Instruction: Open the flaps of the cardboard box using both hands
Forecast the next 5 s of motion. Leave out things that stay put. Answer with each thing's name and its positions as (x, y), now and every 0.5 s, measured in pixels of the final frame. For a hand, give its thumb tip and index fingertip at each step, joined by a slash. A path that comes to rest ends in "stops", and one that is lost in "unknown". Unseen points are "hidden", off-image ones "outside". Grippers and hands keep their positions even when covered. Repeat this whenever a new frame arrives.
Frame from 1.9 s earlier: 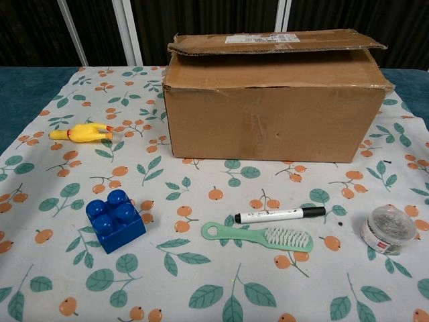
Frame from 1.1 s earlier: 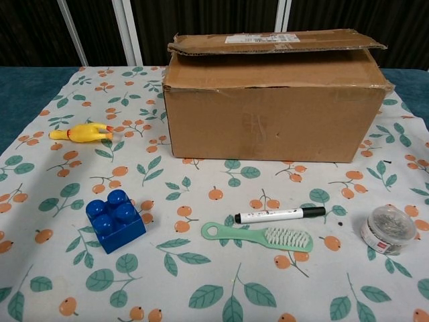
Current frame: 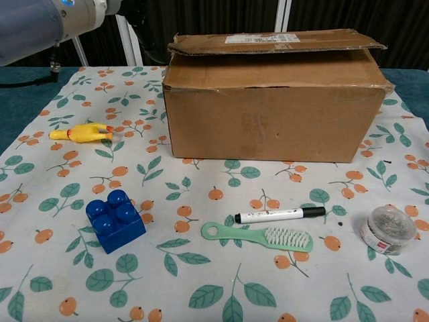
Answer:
brown cardboard box: (273, 96) (273, 95) (273, 83) (272, 82) (272, 82) (272, 83) (273, 94) stops
left robot hand: (154, 57)/(168, 62) (180, 53)/(190, 60) (203, 15)/(217, 18) outside outside outside outside outside (198, 4)/(209, 2) (203, 24)/(215, 21) (209, 34)/(219, 30)

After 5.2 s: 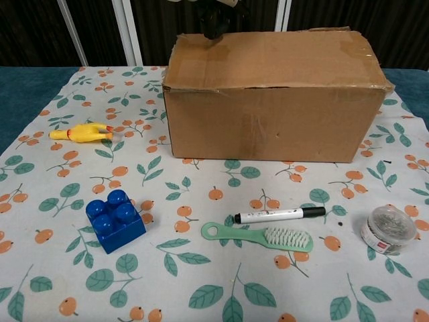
brown cardboard box: (273, 96) (273, 89) (275, 80) (276, 77) (278, 76) (277, 86) (276, 113) (276, 113) (276, 113) (276, 113) (264, 113)
left robot hand: (211, 38)/(221, 34) (210, 24)/(221, 20) (216, 3)/(225, 1) outside outside outside (236, 16)/(256, 23) (232, 16)/(249, 17) (258, 47)/(274, 43) (257, 68)/(273, 66) (248, 61)/(260, 63)

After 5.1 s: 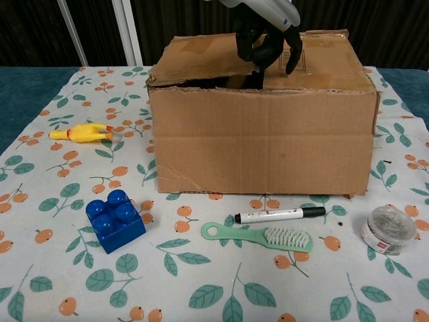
brown cardboard box: (262, 113) (252, 113) (251, 113) (248, 111) (245, 111) (242, 111) (244, 113) (247, 116) stops
left robot hand: (246, 59)/(257, 62) (238, 37)/(247, 40) (216, 8)/(223, 13) outside outside outside outside outside outside outside outside

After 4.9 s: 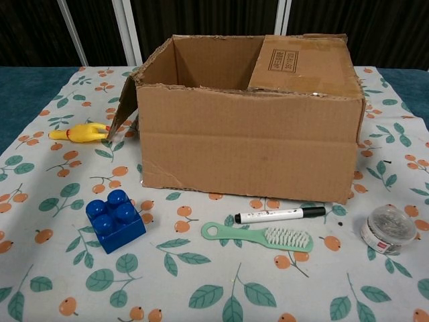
brown cardboard box: (247, 116) (247, 116) (247, 116) (247, 116) (247, 116) (247, 116) (251, 116) (251, 115) (253, 114) (257, 113) (265, 111)
right robot hand: outside outside outside (267, 51)/(237, 60) (265, 63)/(238, 72) (285, 65)/(255, 70) (295, 48)/(263, 57) (299, 23)/(271, 34) (318, 11)/(296, 19) (334, 2)/(318, 9) outside

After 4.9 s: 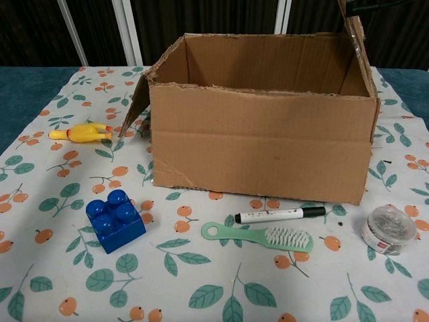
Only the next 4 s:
brown cardboard box: (261, 113) (280, 107) (282, 106) (284, 105) (287, 105) (288, 105) (286, 109) stops

